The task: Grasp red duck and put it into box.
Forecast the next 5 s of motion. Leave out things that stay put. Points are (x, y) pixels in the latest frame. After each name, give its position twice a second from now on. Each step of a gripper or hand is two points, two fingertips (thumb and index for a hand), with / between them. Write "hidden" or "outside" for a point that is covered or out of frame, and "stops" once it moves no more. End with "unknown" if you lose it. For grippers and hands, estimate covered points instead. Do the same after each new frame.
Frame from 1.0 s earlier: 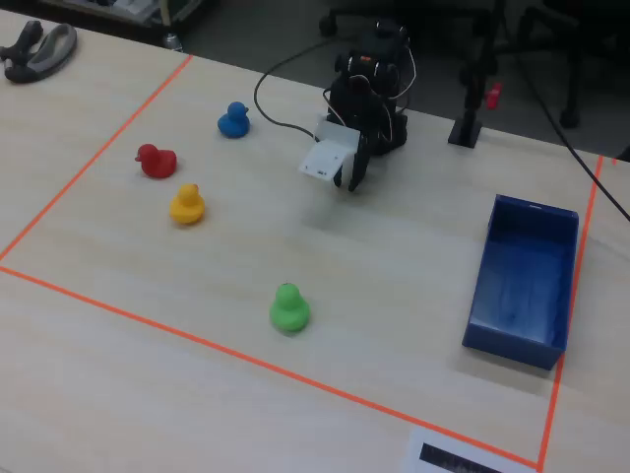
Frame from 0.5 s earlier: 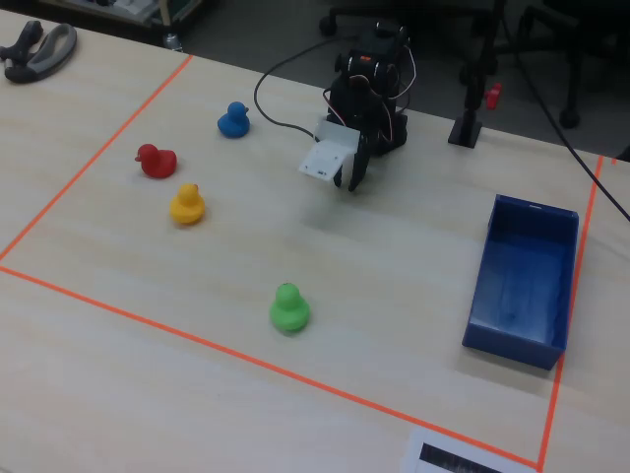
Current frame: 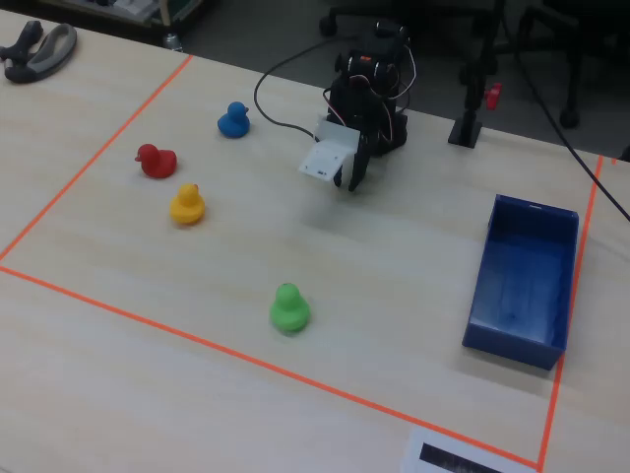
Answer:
human hand: outside outside outside outside outside outside outside outside (617, 179)/(621, 194) (609, 184)/(613, 201) (602, 188)/(606, 208)
gripper: (341, 188)/(346, 190) (341, 188)/(346, 190) (341, 188)/(346, 190) (299, 169)/(300, 169) (171, 46)/(169, 59) (150, 65)/(142, 88) (145, 94)/(140, 122) (145, 115)/(143, 144) (144, 131)/(142, 160) (144, 142)/(143, 171) (144, 148)/(142, 177)

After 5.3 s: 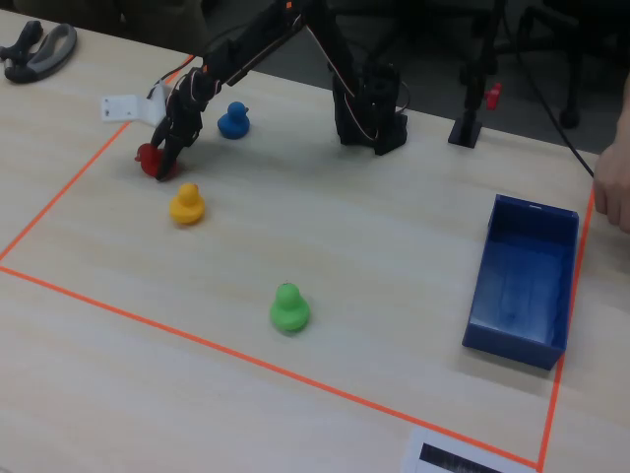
red duck: (157, 162) (223, 151) (288, 141) (357, 141) (443, 185) (530, 230) (530, 266) (531, 303) stops
gripper: (150, 151)/(152, 178) (157, 156)/(157, 161) (173, 128)/(171, 131) (366, 151)/(370, 153) (496, 180)/(504, 182) (531, 234)/(539, 235) (512, 246)/(555, 254) (389, 185)/(389, 185) (336, 179)/(336, 179) (339, 194)/(339, 194) (341, 188)/(341, 188)

